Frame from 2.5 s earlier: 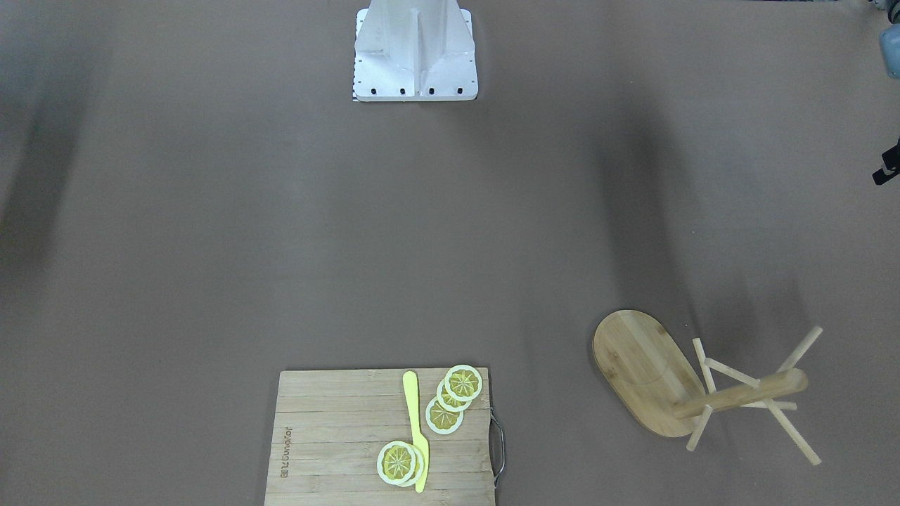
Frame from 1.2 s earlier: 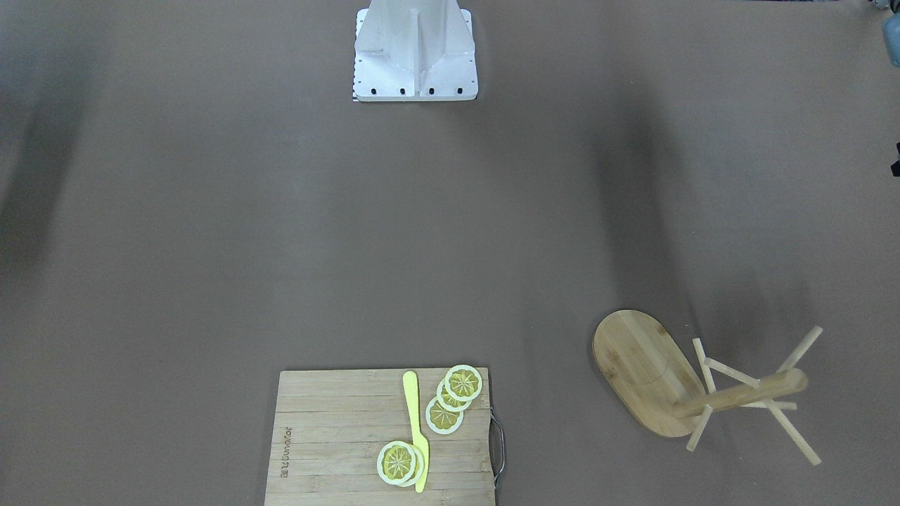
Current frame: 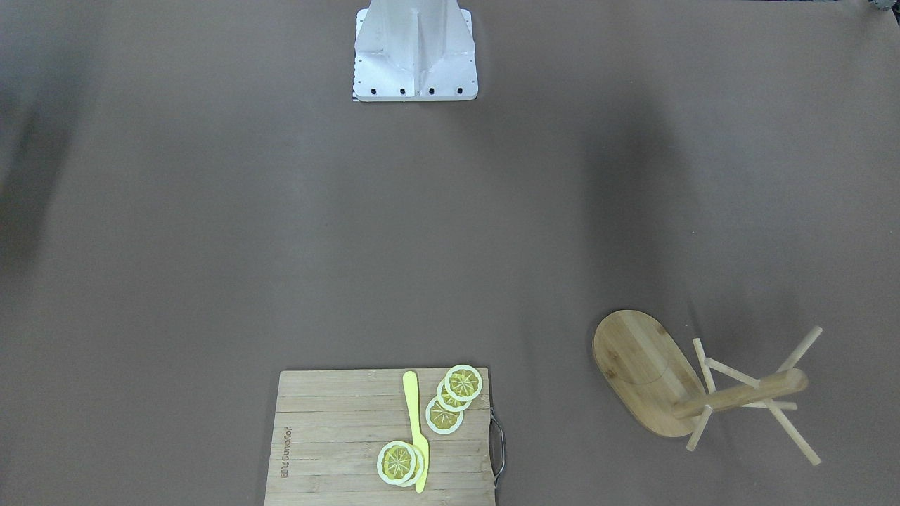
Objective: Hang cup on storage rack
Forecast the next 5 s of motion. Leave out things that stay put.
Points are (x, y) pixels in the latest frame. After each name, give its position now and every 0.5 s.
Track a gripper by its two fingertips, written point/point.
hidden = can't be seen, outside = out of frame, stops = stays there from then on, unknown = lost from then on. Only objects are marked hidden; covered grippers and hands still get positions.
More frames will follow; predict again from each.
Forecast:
blue mug: hidden hidden hidden hidden hidden hidden hidden (1, 169) (14, 192) (48, 217) (211, 208)
robot's right gripper: outside outside outside outside outside outside outside outside outside (42, 215)/(40, 216) (187, 218)/(185, 218)

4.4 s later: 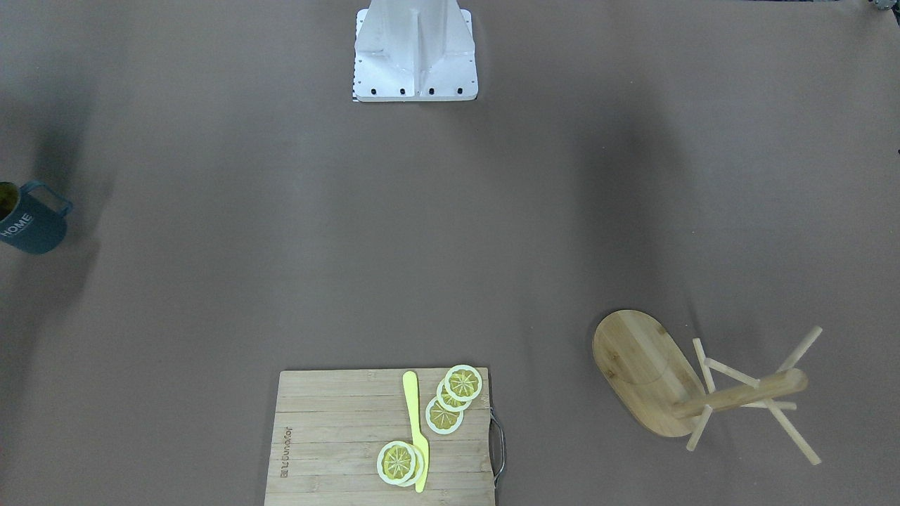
blue mug: (28, 218) (191, 209) (325, 199) (389, 189) (414, 196) (425, 201) stops
robot's left gripper: outside outside outside/(899, 162) outside/(887, 167) (884, 197)/(831, 175) (801, 203)/(755, 174) (705, 209)/(665, 169) (599, 212)/(564, 167) (521, 210)/(496, 168) (488, 200)/(468, 161) (460, 191)/(440, 154)
robot's right gripper: (26, 215)/(24, 216) (168, 219)/(166, 219) (310, 199)/(308, 199) (376, 193)/(374, 194) (401, 203)/(399, 203) (411, 199)/(394, 202) (412, 192)/(362, 202) (354, 207)/(302, 217) (321, 223)/(267, 235) (310, 228)/(256, 239) (304, 230)/(250, 240)

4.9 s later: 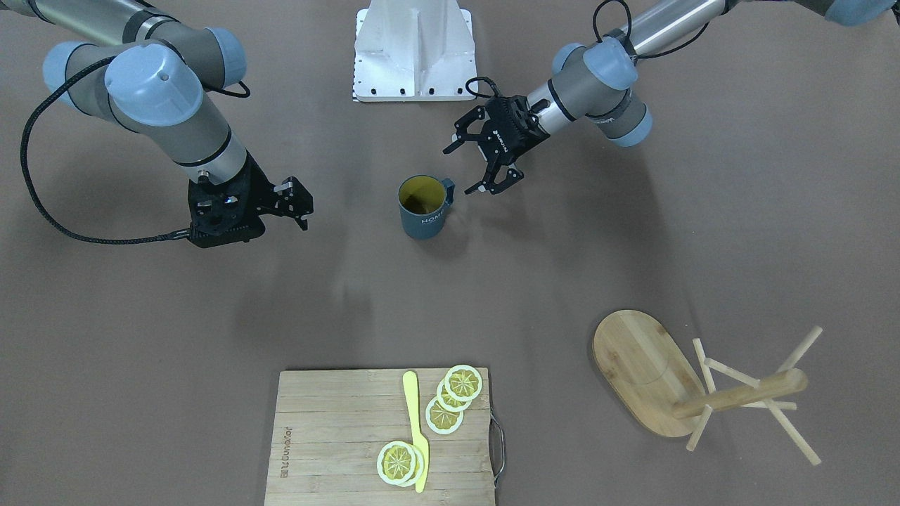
blue mug: (425, 207) (425, 207) (425, 207) (425, 207) (427, 208) (435, 214) (445, 221) (463, 233) (505, 260) (550, 288) (567, 301)
robot's left gripper: (466, 192)/(446, 154) (456, 195)/(435, 159) (456, 200)/(436, 167) (455, 202)/(437, 174) (447, 193)/(439, 182) (444, 184)/(438, 174) (460, 197)/(453, 187) (490, 215)/(482, 206) (536, 234)/(528, 225) (558, 252)/(552, 246) (569, 265)/(566, 260)
robot's right gripper: (305, 230)/(251, 240) (304, 230)/(250, 240) (303, 230)/(250, 240) (302, 231)/(248, 240) (298, 229)/(244, 239) (266, 233)/(211, 241) (177, 229)/(121, 239) (127, 222)/(69, 233) (115, 219)/(57, 231) (111, 219)/(53, 231) (108, 218)/(49, 230)

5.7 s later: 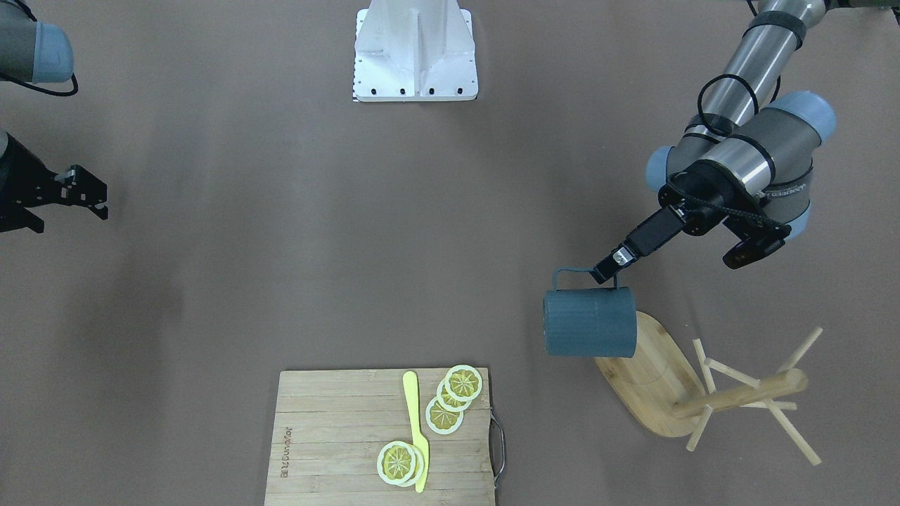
blue mug: (591, 319) (616, 335) (641, 350) (655, 353) (670, 356) (686, 360) (695, 360) (704, 360) (706, 363) (707, 367) (707, 371)
robot's left gripper: (593, 279)/(596, 276) (624, 293)/(632, 291) (644, 309)/(655, 307) (654, 311)/(665, 309) (672, 313)/(683, 312) (687, 317)/(699, 315) (697, 316)/(709, 316) (701, 316)/(713, 317) (720, 322)/(733, 323) (721, 324)/(735, 324) (715, 324)/(745, 325)

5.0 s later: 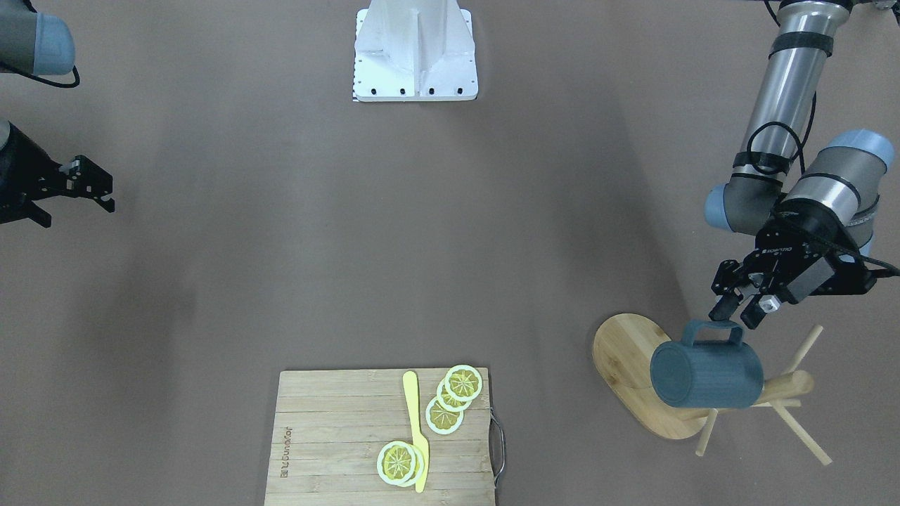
robot's left gripper: (715, 324)/(745, 325) (722, 323)/(759, 324) (743, 310)/(793, 309) (778, 293)/(824, 284) (849, 299)/(871, 279) outside outside outside outside outside outside
robot's right gripper: (112, 208)/(54, 221) (112, 204)/(53, 218) (113, 201)/(55, 215) (101, 204)/(42, 216) (67, 209)/(5, 219) (38, 213)/outside outside outside outside outside outside

